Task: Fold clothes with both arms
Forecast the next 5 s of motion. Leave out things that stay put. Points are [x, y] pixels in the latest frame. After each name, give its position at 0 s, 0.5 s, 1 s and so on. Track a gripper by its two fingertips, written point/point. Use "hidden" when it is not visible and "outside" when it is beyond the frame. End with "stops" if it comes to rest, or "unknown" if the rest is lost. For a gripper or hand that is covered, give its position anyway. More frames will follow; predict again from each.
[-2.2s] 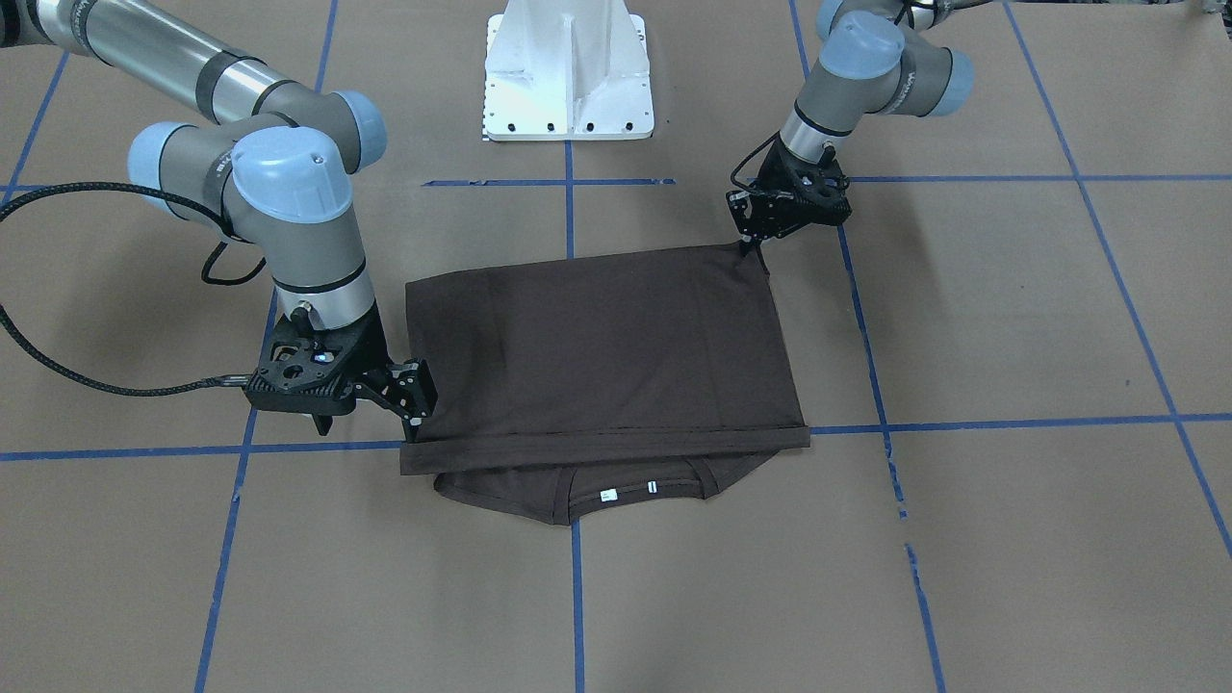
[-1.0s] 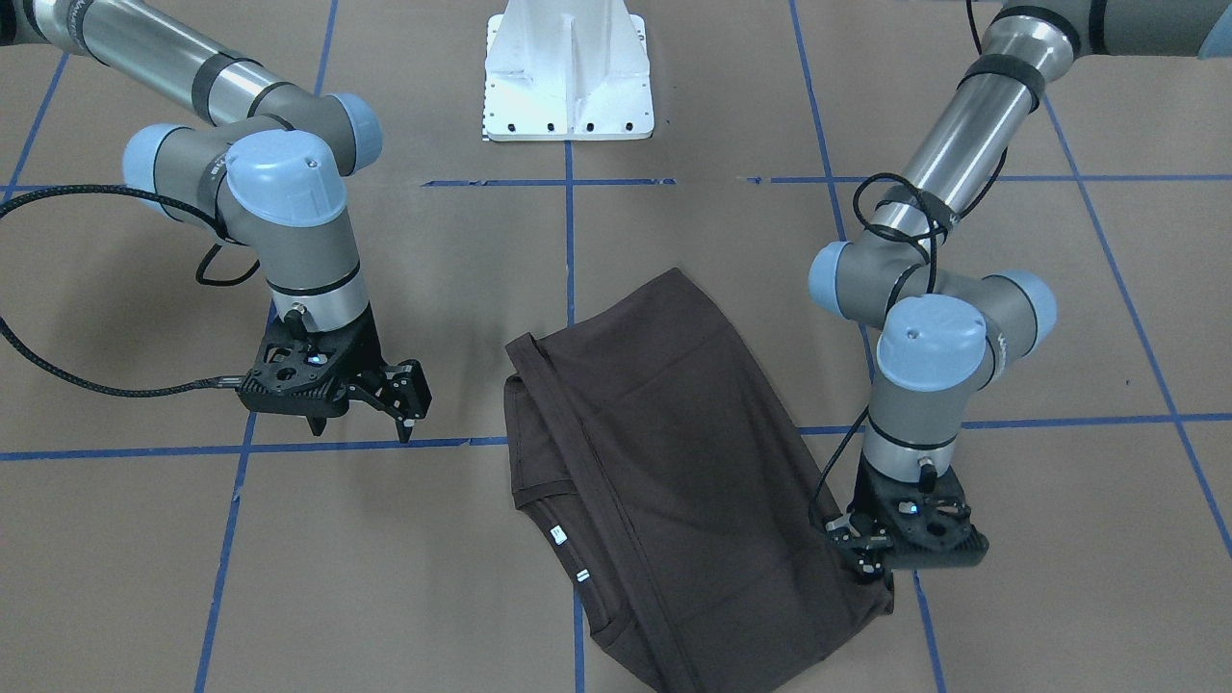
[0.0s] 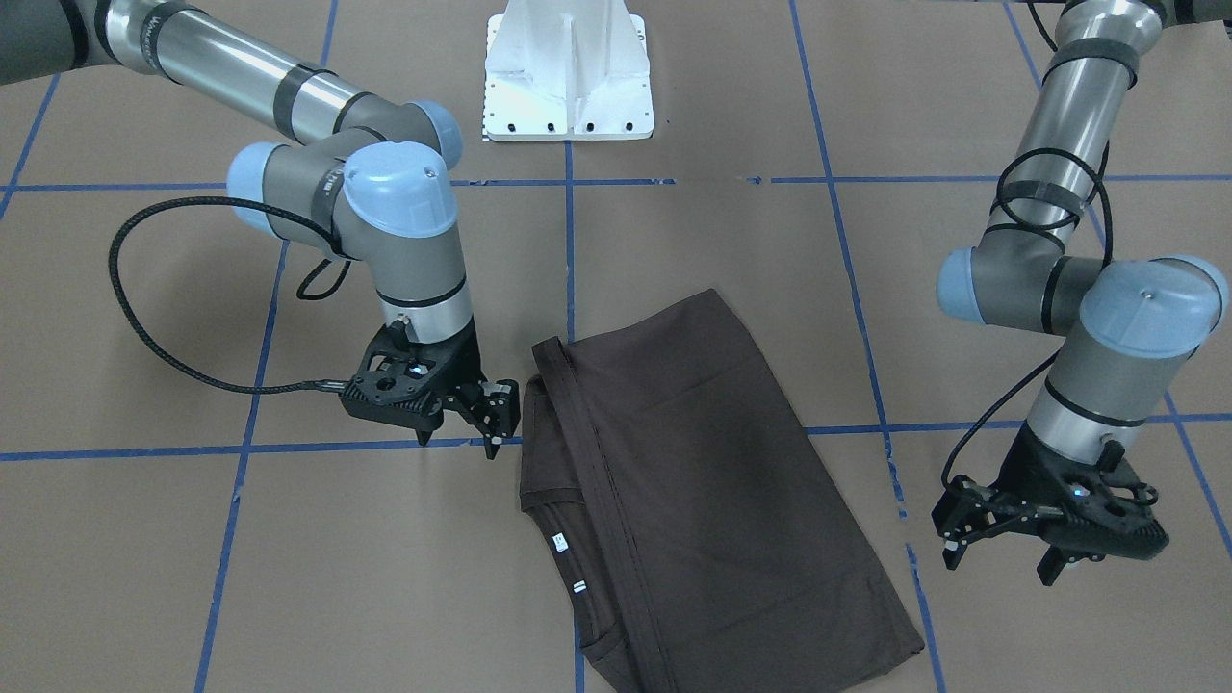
dark brown t-shirt: [703, 508] [703, 508] [703, 508] [702, 508] [699, 506] [683, 498] [639, 476] [601, 456] stops
robot's left gripper: [1034, 581]/[952, 567] [1040, 555]/[953, 538] [1037, 551]/[951, 533] [1034, 547]/[949, 530] [1034, 545]/[949, 528] [1033, 544]/[949, 527] [1032, 543]/[947, 526] [1027, 542]/[943, 524] [1025, 541]/[941, 524] [1015, 538]/[932, 520] [1011, 537]/[928, 519]
robot's right gripper: [493, 453]/[427, 439] [543, 475]/[505, 467] [553, 464]/[521, 458] [549, 461]/[518, 456] [542, 460]/[524, 457] [524, 446]/[522, 446] [480, 379]/[478, 379] [470, 349]/[460, 348] [518, 309]/[458, 312] [541, 272]/[480, 285] [530, 272]/[475, 283]

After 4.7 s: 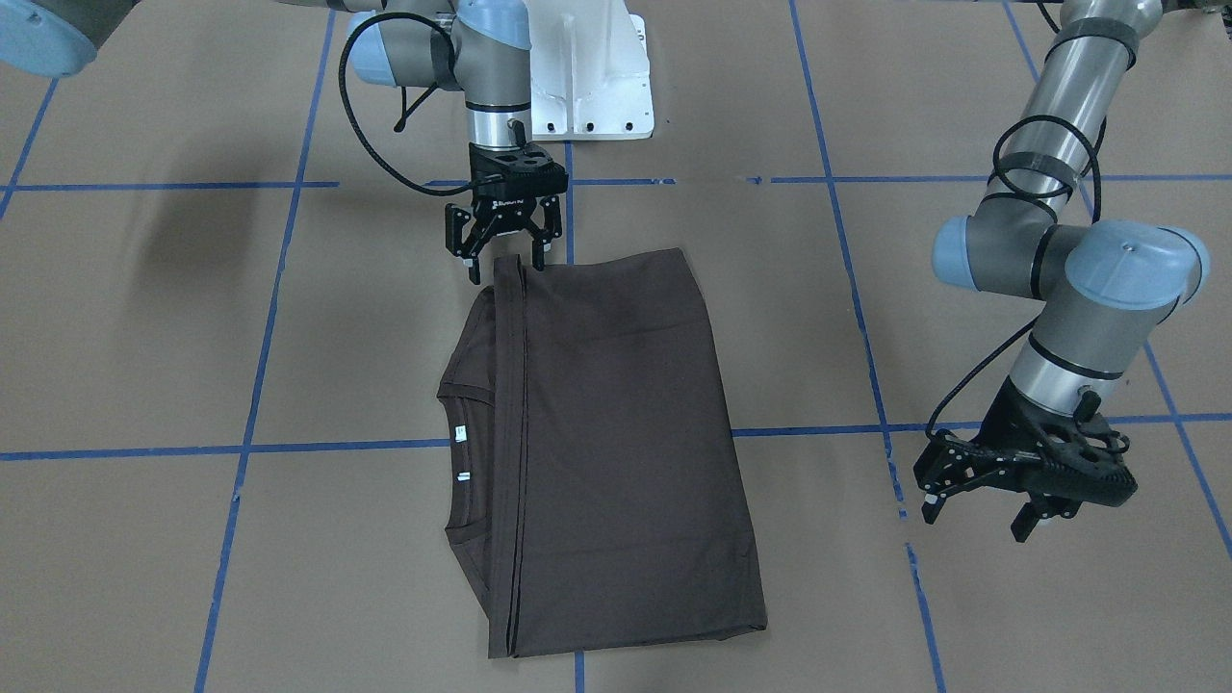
robot's left gripper: [1012, 537]/[929, 519] [1011, 537]/[928, 519] [1010, 536]/[928, 519] [1010, 536]/[927, 519] [1010, 536]/[927, 519] [1008, 532]/[926, 516] [1008, 528]/[927, 511] [985, 507]/[906, 490] [876, 399]/[811, 382] [758, 292]/[700, 291] [696, 259]/[663, 263]
robot's right gripper: [537, 272]/[479, 284] [529, 271]/[475, 282] [528, 271]/[492, 279] [516, 275]/[511, 276] [510, 271]/[508, 271] [468, 274]/[465, 275] [486, 267]/[449, 269] [508, 274]/[439, 282] [514, 278]/[445, 288] [501, 291]/[433, 297] [493, 297]/[426, 301]

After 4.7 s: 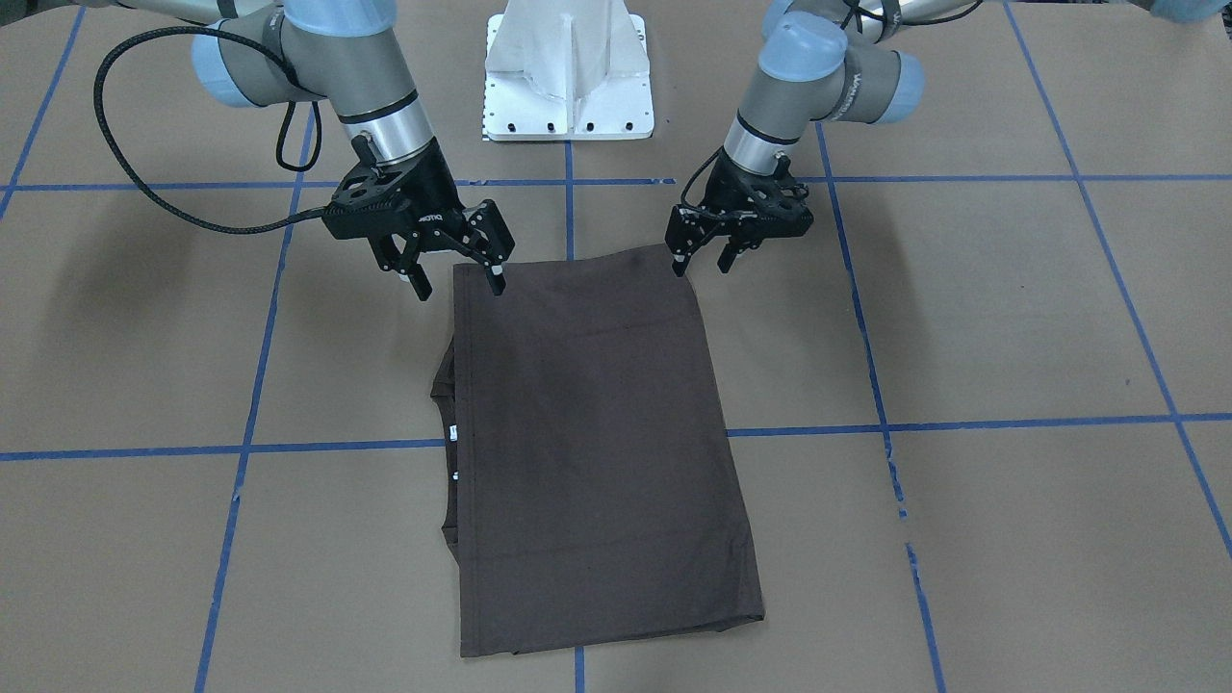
robot's left gripper: [725, 271]/[676, 273] [688, 259]/[658, 263] [679, 259]/[650, 263] [673, 265]/[657, 267] [663, 265]/[663, 265] stops
robot's right gripper: [498, 293]/[431, 298] [492, 298]/[425, 302] [490, 299]/[422, 303] [488, 299]/[421, 303] [492, 301]/[429, 299] [491, 299]/[442, 283] [522, 310]/[471, 292] stops

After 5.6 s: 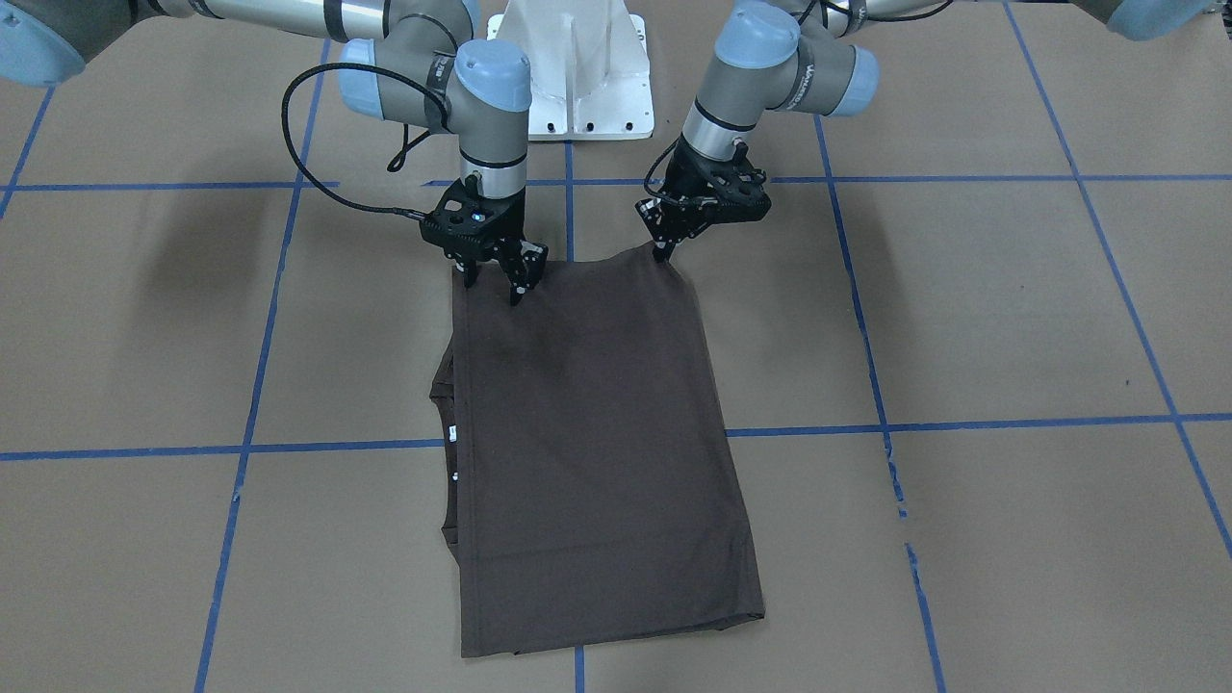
dark brown t-shirt: [593, 454] [587, 431] [582, 408] [575, 366] [564, 283] [564, 309] [563, 343] [562, 373] stops
robot's left gripper: [659, 260]/[658, 260] [658, 259]/[657, 259] [656, 254]/[655, 254] [658, 176]/[658, 176] [665, 117]/[665, 117] [667, 181]/[666, 181] [677, 281]/[676, 281] [684, 376]/[683, 377] [697, 398]/[690, 399] [748, 380]/[690, 378] [779, 370]/[706, 364]
robot's right gripper: [515, 303]/[477, 289] [500, 300]/[498, 299] [507, 288]/[505, 287] [495, 187]/[493, 186] [474, 147]/[472, 146] [463, 204]/[460, 203] [471, 302]/[468, 301] [490, 362]/[487, 360] [486, 382]/[483, 381] [523, 376]/[478, 364] [581, 330]/[513, 326]

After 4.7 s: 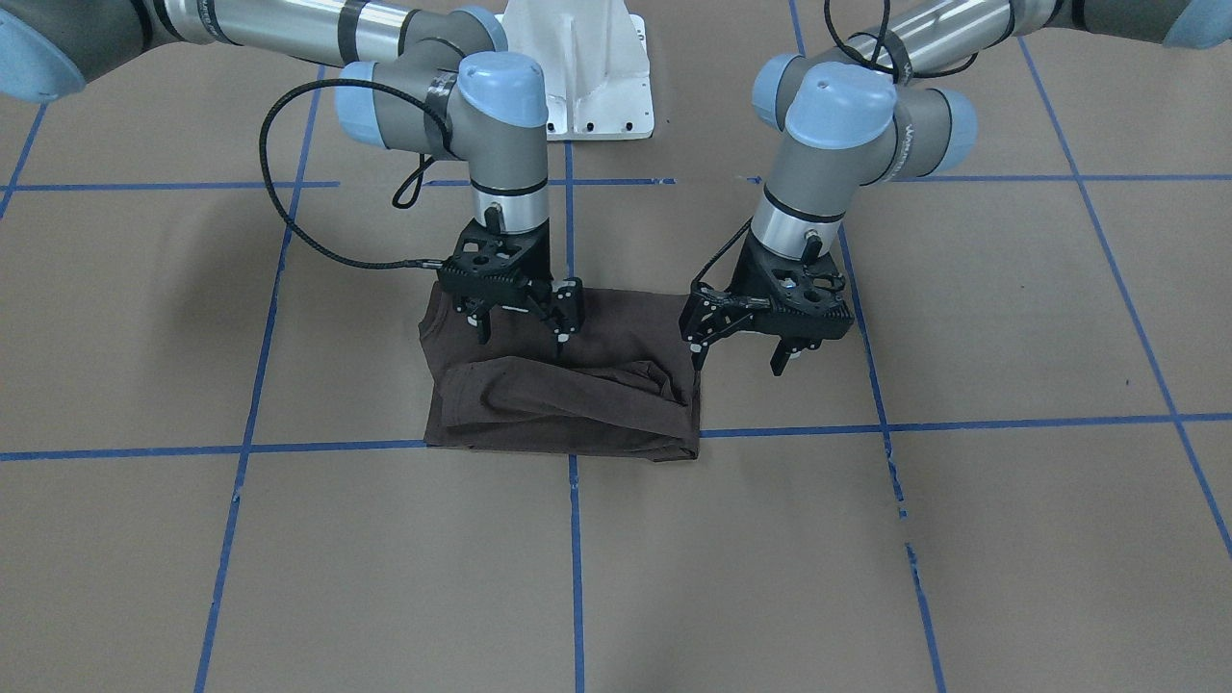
robot's left gripper: [771, 373]/[700, 368] [779, 369]/[706, 362] [780, 368]/[708, 362] [778, 364]/[705, 356] [780, 361]/[707, 354] [736, 346]/[668, 339] [699, 371]/[632, 370] [698, 391]/[631, 393] [711, 449]/[642, 456] [752, 513]/[679, 519] [744, 466]/[671, 463]
robot's right gripper: [554, 354]/[489, 342] [581, 332]/[513, 330] [567, 349]/[501, 347] [537, 391]/[467, 385] [480, 500]/[401, 485] [454, 532]/[370, 520] [440, 521]/[357, 511] stops

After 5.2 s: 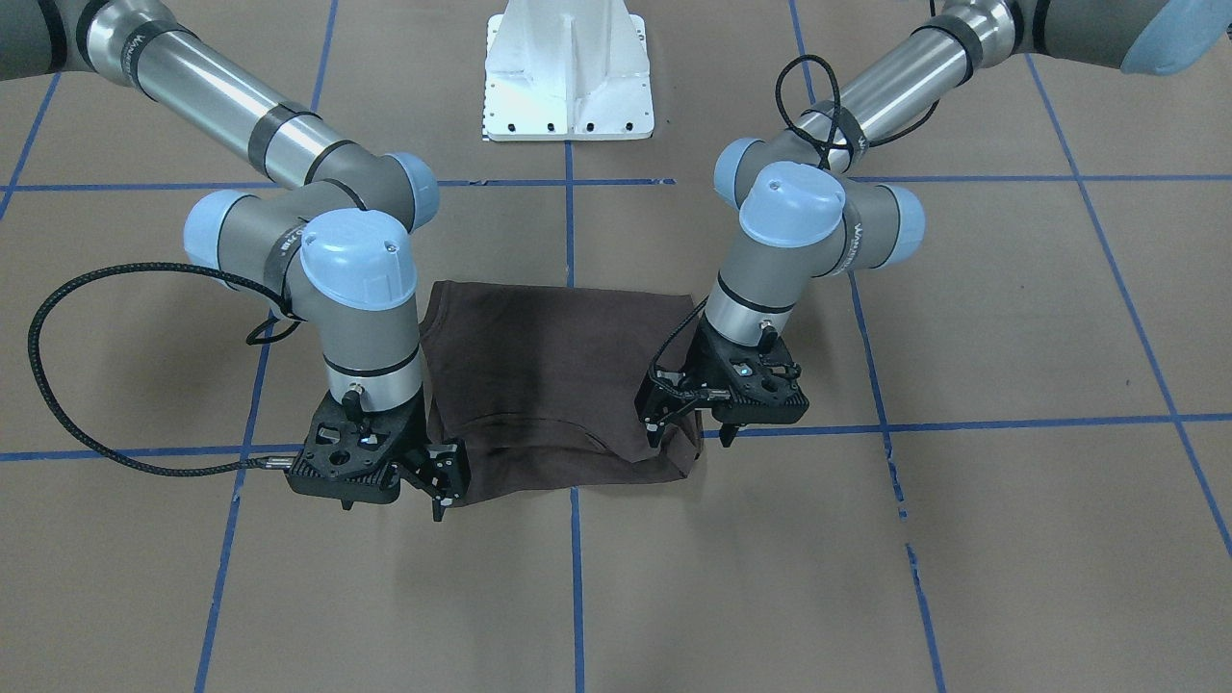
dark brown t-shirt: [560, 387] [561, 389] [563, 392] [564, 395] [582, 406] stops
robot's left gripper: [721, 443]/[652, 442] [666, 458]/[646, 458] [659, 456]/[648, 456] [672, 468]/[671, 468] [713, 488]/[710, 488] [752, 479]/[705, 476] [934, 425]/[853, 404] outside/[1141, 344] outside outside outside
robot's right gripper: [436, 514]/[354, 504] [433, 514]/[352, 503] [429, 513]/[348, 502] [430, 511]/[349, 501] [431, 510]/[350, 500] [429, 500]/[348, 493] [252, 492]/[160, 500] outside outside outside outside

